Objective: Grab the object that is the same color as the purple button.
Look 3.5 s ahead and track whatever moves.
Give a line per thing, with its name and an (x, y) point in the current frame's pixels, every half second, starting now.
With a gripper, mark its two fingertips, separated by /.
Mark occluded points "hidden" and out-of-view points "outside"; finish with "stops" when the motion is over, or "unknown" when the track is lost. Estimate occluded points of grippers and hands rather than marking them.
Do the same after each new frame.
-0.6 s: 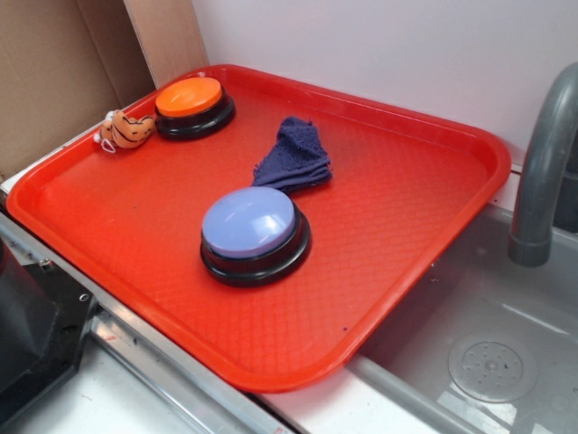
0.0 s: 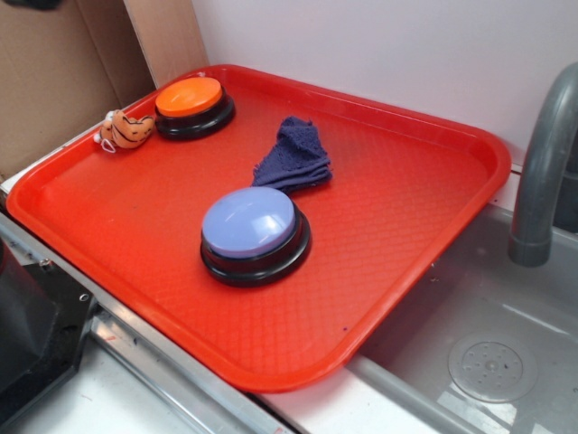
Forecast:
dark purple cloth: (294, 159) (294, 159) (294, 159) (294, 159) (289, 159) (274, 147) (252, 126) (234, 109)
robot's right gripper: outside/(53, 3) (139, 46)/(209, 46) (233, 116)/(304, 111) (263, 154)/(329, 147) (268, 158)/(323, 146) (277, 160)/(314, 153) (271, 146)/(303, 146) (240, 87)/(269, 90)

